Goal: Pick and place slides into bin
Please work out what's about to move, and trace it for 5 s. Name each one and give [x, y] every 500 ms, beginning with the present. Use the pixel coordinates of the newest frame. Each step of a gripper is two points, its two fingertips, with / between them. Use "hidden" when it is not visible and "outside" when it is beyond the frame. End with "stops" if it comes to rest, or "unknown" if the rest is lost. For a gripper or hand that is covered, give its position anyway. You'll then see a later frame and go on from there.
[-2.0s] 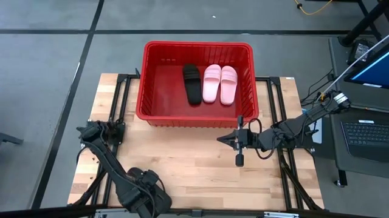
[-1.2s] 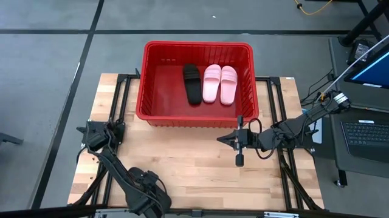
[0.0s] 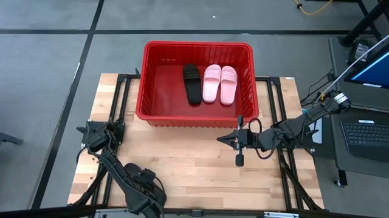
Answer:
black slide sandal: [145, 183] [145, 183] [145, 183] [146, 184] [148, 183] [152, 182] [172, 173] [191, 156] [198, 127] [195, 106] [189, 88]
robot's left gripper: [137, 182]/[140, 184] [136, 181]/[141, 184] [133, 180]/[139, 183] [137, 182]/[137, 182] [139, 184]/[139, 184] [143, 180]/[143, 180] [166, 168]/[166, 168] [188, 150]/[188, 150] [196, 123]/[196, 124] [189, 92]/[189, 92] [180, 69]/[180, 69]
robot's right gripper: [217, 140]/[217, 139] [217, 140]/[217, 140] [217, 140]/[217, 140] [217, 140]/[217, 140] [217, 140]/[217, 140] [217, 140]/[217, 140] [220, 139]/[220, 139] [227, 138]/[227, 138] [230, 135]/[230, 135] [234, 129]/[234, 129] [241, 115]/[241, 115]

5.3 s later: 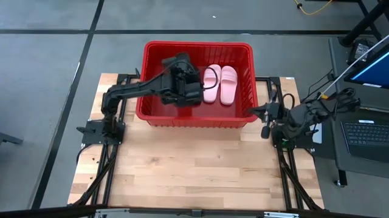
black slide sandal: [184, 76] [182, 78] [179, 76] [176, 76] [174, 78] [174, 82] stops
robot's left gripper: [178, 68]/[178, 68] [175, 74]/[175, 74] [174, 66]/[174, 67] [174, 64]/[174, 64] [173, 66]/[173, 66] [171, 73]/[171, 73] [173, 73]/[173, 73] [173, 70]/[173, 70] [173, 70]/[173, 70] [174, 73]/[174, 73] [174, 74]/[174, 75]
robot's right gripper: [246, 110]/[246, 110] [250, 105]/[250, 105] [252, 104]/[252, 103] [250, 103]/[250, 103] [245, 99]/[245, 99] [241, 100]/[241, 99] [239, 96]/[239, 96] [237, 95]/[237, 94] stops

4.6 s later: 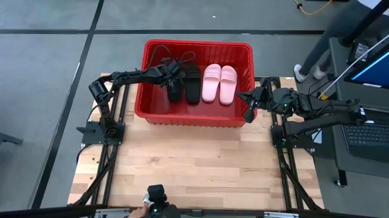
robot's left gripper: [174, 74]/[174, 74] [174, 74]/[174, 75] [174, 74]/[175, 76] [174, 73]/[175, 77] [172, 74]/[173, 79] [174, 83]/[175, 87] [168, 116]/[168, 116] [156, 127]/[156, 127] [144, 126]/[144, 126] [150, 131]/[150, 131] [150, 127]/[150, 128]
robot's right gripper: [236, 93]/[236, 93] [236, 93]/[236, 93] [235, 94]/[235, 94] [229, 96]/[229, 96] [224, 96]/[224, 95] [220, 112]/[220, 112] [222, 129]/[222, 128] [212, 136]/[212, 136] [208, 137]/[208, 137] stops

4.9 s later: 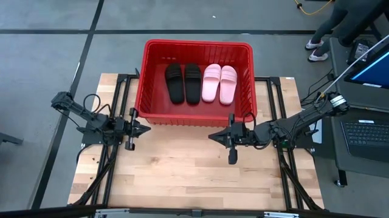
robot's left gripper: [151, 129]/[151, 129] [150, 121]/[150, 121] [150, 118]/[150, 118] stops
robot's right gripper: [208, 137]/[208, 137] [208, 137]/[208, 137] [210, 135]/[210, 135] [228, 128]/[228, 128] [254, 130]/[253, 130] [250, 129]/[250, 129] stops

